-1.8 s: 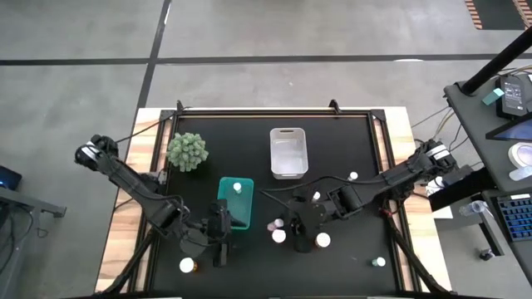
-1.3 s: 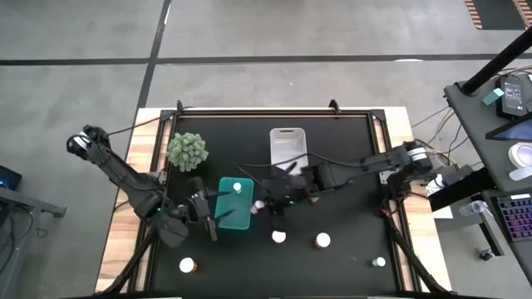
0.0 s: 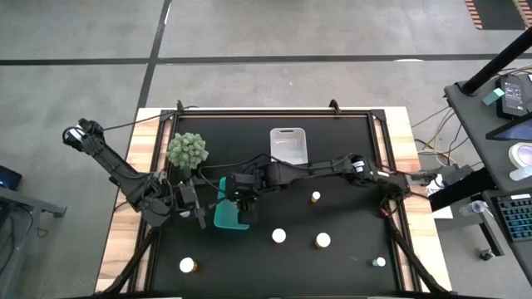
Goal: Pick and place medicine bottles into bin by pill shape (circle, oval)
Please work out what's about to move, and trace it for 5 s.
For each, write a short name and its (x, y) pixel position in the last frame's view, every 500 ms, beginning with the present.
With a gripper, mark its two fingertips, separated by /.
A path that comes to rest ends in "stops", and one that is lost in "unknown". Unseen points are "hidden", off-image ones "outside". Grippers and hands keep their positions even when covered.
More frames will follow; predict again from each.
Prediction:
left gripper: (219, 181)/(224, 199) (219, 181)/(224, 199) (219, 181)/(224, 199) (221, 183)/(226, 200) (231, 192)/(236, 209) (247, 212)/(251, 227) (258, 232)/(262, 244) (238, 237)/(240, 250) (214, 229)/(214, 244) (198, 212)/(193, 227) (190, 205)/(184, 220)
right gripper: (240, 208)/(239, 200) (241, 209)/(238, 199) (241, 211)/(238, 197) (242, 209)/(238, 193) (259, 207)/(256, 189) (281, 200)/(277, 182) (297, 189)/(293, 174) (299, 189)/(295, 173) (298, 190)/(294, 174) (300, 192)/(296, 176) (303, 170)/(301, 154)

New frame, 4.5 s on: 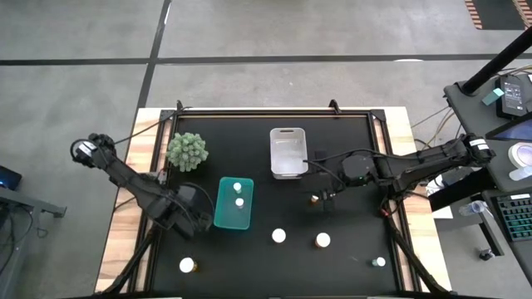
left gripper: (198, 212)/(193, 227) (190, 205)/(184, 220) (189, 205)/(181, 219) (187, 207)/(181, 217) (187, 208)/(183, 216) (194, 206)/(190, 214) (219, 195)/(216, 203) (254, 172)/(254, 180) (273, 147)/(276, 154) (280, 139)/(285, 146) (279, 139)/(286, 147)
right gripper: (300, 192)/(296, 176) (303, 170)/(301, 154) (300, 164)/(299, 149) (298, 162)/(298, 147) (298, 162)/(298, 148) (302, 163)/(302, 149) (313, 165)/(312, 151) (324, 165)/(323, 151) stops

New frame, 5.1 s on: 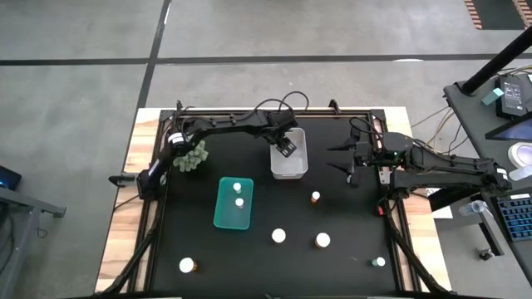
left gripper: (279, 139)/(286, 147) (278, 135)/(286, 145) (277, 147)/(283, 159) (270, 189)/(266, 206) (253, 189)/(252, 207) (241, 180)/(240, 199) (235, 170)/(237, 190) (233, 168)/(235, 182) (231, 167)/(233, 178) stops
right gripper: (327, 163)/(327, 149) (326, 163)/(326, 149) (325, 165)/(325, 151) (323, 169)/(323, 156) (319, 164)/(319, 154) (318, 169)/(319, 159) (300, 159)/(303, 149) (289, 148)/(292, 140) (283, 143)/(287, 136) stops

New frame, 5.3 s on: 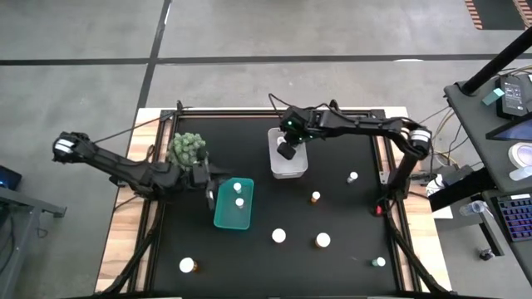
left gripper: (234, 170)/(235, 178) (252, 187)/(252, 191) (252, 191)/(252, 195) (251, 189)/(251, 193) (250, 184)/(250, 187) (247, 172)/(248, 175) (243, 162)/(243, 166) stops
right gripper: (281, 143)/(285, 136) (274, 150)/(277, 143) (281, 164)/(283, 158) (310, 165)/(313, 157) (328, 165)/(333, 154) (333, 171)/(338, 158) (340, 176)/(344, 162) (345, 181)/(350, 168) (347, 184)/(352, 173) (347, 181)/(350, 173) (344, 172)/(347, 165)

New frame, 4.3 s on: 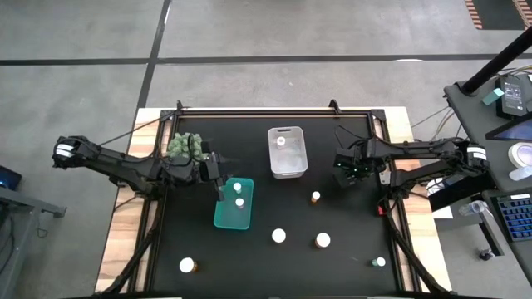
small gray bottle: (352, 178) hidden hidden hidden hidden hidden hidden hidden hidden (293, 145) (293, 145)
right gripper: (348, 184)/(352, 175) (345, 175)/(348, 167) (342, 167)/(345, 159) (332, 159)/(335, 151) (314, 150)/(317, 143) (295, 141)/(299, 135) (291, 143)/(295, 136) (290, 147)/(295, 140) (289, 148)/(296, 139) (289, 147)/(297, 135) (294, 157)/(298, 143)

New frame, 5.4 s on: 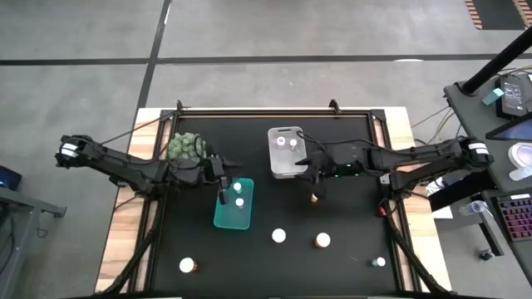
amber bottle with wide white cap: (278, 236) (278, 236) hidden hidden hidden hidden (276, 232) (251, 221) (225, 208) (224, 200) (224, 194)
left gripper: (244, 164)/(245, 174) (261, 198)/(260, 214) (278, 220)/(273, 238) (281, 227)/(277, 244) (280, 229)/(277, 244) (280, 230)/(277, 243) (278, 227)/(274, 239) (253, 216)/(248, 228) (228, 204)/(223, 215) (228, 196)/(222, 207) (227, 189)/(222, 201)
right gripper: (294, 176)/(295, 163) (306, 172)/(307, 157) (311, 171)/(312, 157) (312, 176)/(312, 162) (313, 178)/(312, 164) (313, 178)/(312, 164) (313, 178)/(312, 164) (313, 178)/(312, 164) (313, 177)/(312, 163) (315, 176)/(314, 162) (316, 175)/(316, 160)

